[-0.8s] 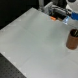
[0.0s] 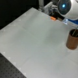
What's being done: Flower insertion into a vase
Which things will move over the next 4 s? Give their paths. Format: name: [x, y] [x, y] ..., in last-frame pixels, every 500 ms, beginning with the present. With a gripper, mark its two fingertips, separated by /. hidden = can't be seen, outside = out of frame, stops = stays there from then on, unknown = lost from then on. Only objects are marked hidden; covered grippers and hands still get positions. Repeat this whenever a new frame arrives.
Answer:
gripper: outside outside outside [76, 28]/outside [72, 28]/outside [66, 27]/[76, 33] [56, 33]/[66, 40] [49, 32]/[58, 38] [41, 30]/[50, 37]

